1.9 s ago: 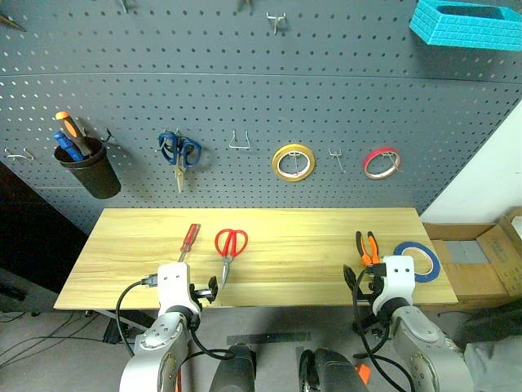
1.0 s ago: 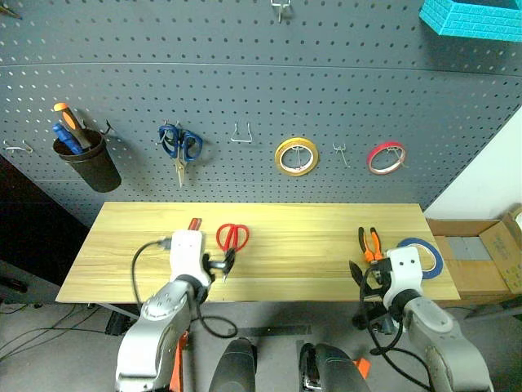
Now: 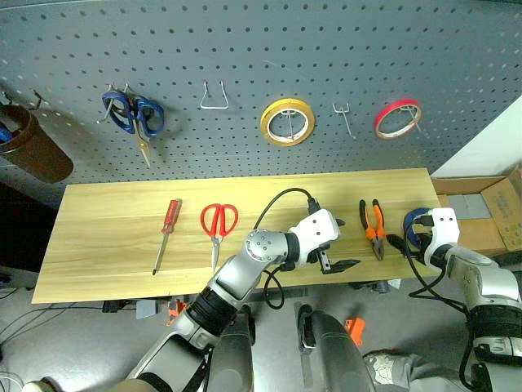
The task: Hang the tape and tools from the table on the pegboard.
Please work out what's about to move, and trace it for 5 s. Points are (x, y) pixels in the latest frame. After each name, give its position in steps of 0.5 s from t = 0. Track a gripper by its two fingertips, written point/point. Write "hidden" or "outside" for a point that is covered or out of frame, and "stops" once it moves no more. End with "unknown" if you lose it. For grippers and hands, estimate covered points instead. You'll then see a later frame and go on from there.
blue tape roll: (426, 228) (428, 223) (431, 222) (434, 221) (434, 220) (420, 221) (418, 224) (421, 223) (421, 225) (419, 226) (423, 211)
left gripper: (345, 223)/(361, 261) (343, 229)/(358, 267) (344, 228)/(359, 266) (346, 227)/(361, 265) (347, 225)/(362, 264) (343, 222)/(357, 261) (344, 222)/(357, 260) (344, 220)/(358, 259) (343, 219)/(357, 258) (343, 218)/(356, 256) (323, 210)/(341, 245)
right gripper: (386, 236)/(426, 226) (388, 228)/(429, 220) (391, 224)/(431, 217) (394, 222)/(434, 215) (394, 219)/(434, 213) (381, 218)/(420, 211) (380, 224)/(419, 215) (386, 227)/(422, 222) (395, 232)/(414, 228) (402, 234)/(409, 231) (401, 226)/(409, 222)

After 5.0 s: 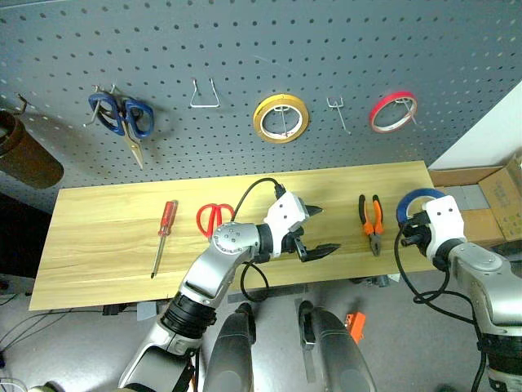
blue tape roll: (423, 211) (396, 185) (364, 160) (339, 156) (326, 155) (323, 149) (331, 135) (335, 129) (338, 129) (341, 132) (361, 138)
orange and black pliers: (373, 225) (368, 232) (364, 240) (365, 242) (366, 243) (363, 238) (369, 229) (369, 225) (371, 224) (304, 193) (254, 115)
red scissors: (214, 231) (216, 239) (218, 245) (220, 245) (221, 245) (218, 245) (216, 237) (215, 233) (216, 232) (220, 232) (232, 228)
red screwdriver: (165, 237) (168, 244) (173, 250) (175, 250) (176, 249) (172, 249) (169, 242) (167, 238) (167, 238) (171, 235) (184, 225)
left gripper: (323, 210)/(341, 245) (306, 190)/(332, 218) (292, 177)/(324, 198) (290, 170)/(321, 190) (292, 176)/(321, 197) (282, 222)/(308, 245) (279, 225)/(303, 252) (278, 231)/(303, 259) (281, 229)/(307, 257) (238, 223)/(271, 240) (208, 180)/(248, 190)
right gripper: (401, 226)/(409, 222) (371, 204)/(380, 197) (340, 185)/(348, 176) (326, 187)/(337, 171) (328, 199)/(345, 177) (338, 223)/(369, 209) (356, 219)/(388, 214) (357, 220)/(384, 216) (363, 222)/(378, 219) (291, 199)/(310, 191) (240, 123)/(262, 118)

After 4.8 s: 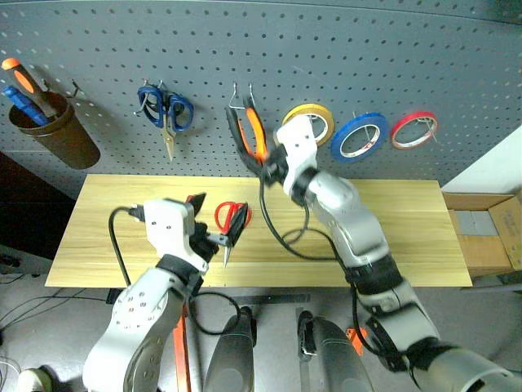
blue tape roll: (359, 137) (364, 139) (366, 139) (365, 140) (365, 141) (369, 142) (371, 142) (372, 142) (370, 142) (356, 137) (341, 131)
orange and black pliers: (254, 143) (254, 73) (260, 59) (254, 42) (255, 45) (263, 50) (266, 53) (263, 77) (262, 83) (241, 83) (220, 81)
red scissors: (231, 229) (234, 227) (235, 226) (235, 226) (237, 226) (239, 225) (240, 225) (240, 225) (240, 225) (230, 227) (220, 229)
red screwdriver: (183, 226) (186, 223) (187, 222) (187, 222) (189, 221) (191, 220) (192, 219) (193, 219) (193, 219) (183, 225) (173, 229)
left gripper: (206, 194)/(247, 203) (211, 161)/(251, 172) (213, 156)/(253, 167) (212, 155)/(251, 167) (208, 159)/(246, 172) (204, 161)/(244, 172) (206, 159)/(246, 172) (205, 159)/(246, 171) (211, 165)/(250, 176) (203, 205)/(244, 213) (195, 244)/(237, 250)
right gripper: (242, 154)/(261, 150) (237, 78)/(264, 70) (241, 66)/(271, 52) (233, 45)/(267, 29) (233, 46)/(270, 30) (243, 51)/(279, 35) (247, 53)/(284, 38) (246, 78)/(279, 67) (250, 102)/(290, 80) (263, 195)/(290, 161) (272, 281)/(285, 238)

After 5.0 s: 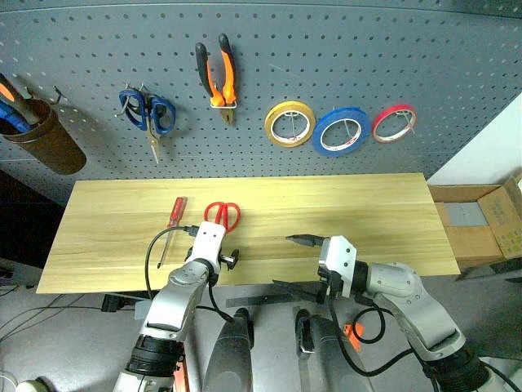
blue tape roll: (341, 131) (342, 130) (337, 131) (342, 139) (339, 138) (343, 134) (345, 131) (345, 134) (344, 137) (348, 149) (349, 156)
orange and black pliers: (220, 81) (217, 79) (212, 80) (228, 88) (225, 88) (222, 82) (221, 80) (224, 82) (227, 86) (241, 99) (248, 108)
red scissors: (220, 229) (218, 228) (216, 226) (224, 228) (222, 229) (221, 226) (220, 224) (212, 219) (201, 213) (151, 166) (152, 134)
red screwdriver: (173, 229) (171, 229) (168, 232) (177, 231) (175, 232) (173, 230) (173, 229) (174, 229) (176, 230) (185, 231) (189, 235)
left gripper: (195, 244)/(237, 250) (198, 244)/(218, 247) (196, 244)/(211, 247) (200, 226)/(212, 228) (194, 243)/(226, 247) (194, 243)/(225, 248) (206, 241)/(220, 244) (202, 240)/(211, 242) (193, 239)/(202, 240) (151, 202)/(162, 202) (156, 169)/(166, 170)
right gripper: (272, 281)/(285, 238) (272, 267)/(285, 225) (280, 252)/(297, 214) (283, 233)/(305, 199) (272, 246)/(290, 210) (273, 245)/(292, 212) (273, 246)/(293, 214) (274, 237)/(294, 205) (275, 224)/(296, 193) (275, 201)/(300, 171) (278, 188)/(305, 159)

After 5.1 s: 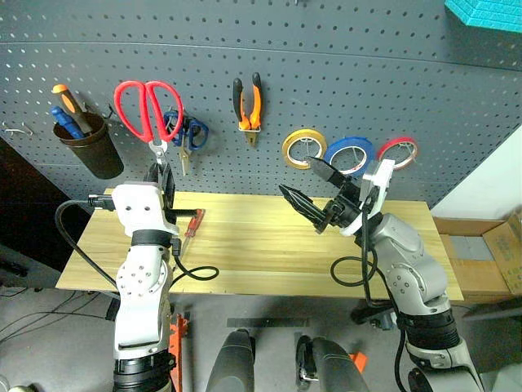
blue tape roll: (349, 158) (349, 158) (346, 158) (342, 148) (347, 134) (351, 134) (357, 141) (363, 149) (361, 151) (358, 150) (356, 150)
orange and black pliers: (249, 109) (247, 111) (245, 112) (235, 100) (226, 80) (228, 79) (241, 85) (253, 91) (255, 95) stops
red scissors: (153, 127) (180, 154) (170, 141) (162, 138) (153, 125) (150, 125) (164, 126) (177, 127) (182, 127) (180, 129) (184, 128)
red screwdriver: (190, 235) (188, 236) (188, 236) (181, 234) (175, 229) (136, 188) (78, 123) (20, 57) (39, 40) (77, 71) (90, 100)
left gripper: (157, 163)/(167, 163) (180, 185)/(189, 185) (162, 180)/(206, 180) (136, 212)/(177, 214) (155, 210)/(193, 212) (129, 163)/(157, 163) (72, 92)/(91, 90) (15, 20)/(26, 16) (26, 10)/(37, 8) (66, 43)/(78, 40) (76, 73)/(90, 68)
right gripper: (279, 185)/(306, 157) (283, 185)/(312, 158) (281, 191)/(308, 162) (236, 216)/(260, 181) (227, 226)/(249, 191) (224, 207)/(248, 173) (216, 173)/(244, 140) (208, 140)/(240, 107) (218, 130)/(251, 102) (225, 138)/(257, 112) (227, 141)/(259, 115)

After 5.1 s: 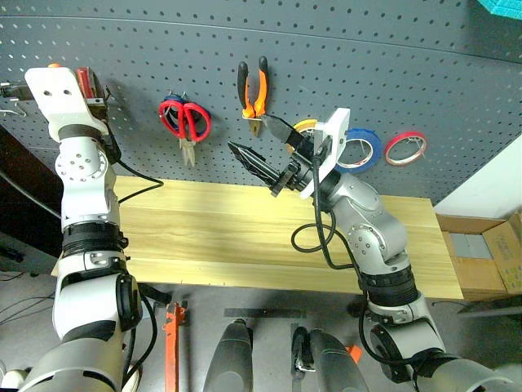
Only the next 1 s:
red screwdriver: (92, 105) (99, 107) (102, 109)
left gripper: (78, 79)/(93, 73) (122, 116)/(163, 114) (188, 166)/(235, 167)
right gripper: (228, 142)/(259, 115) (254, 158)/(287, 134) (290, 184)/(327, 169)

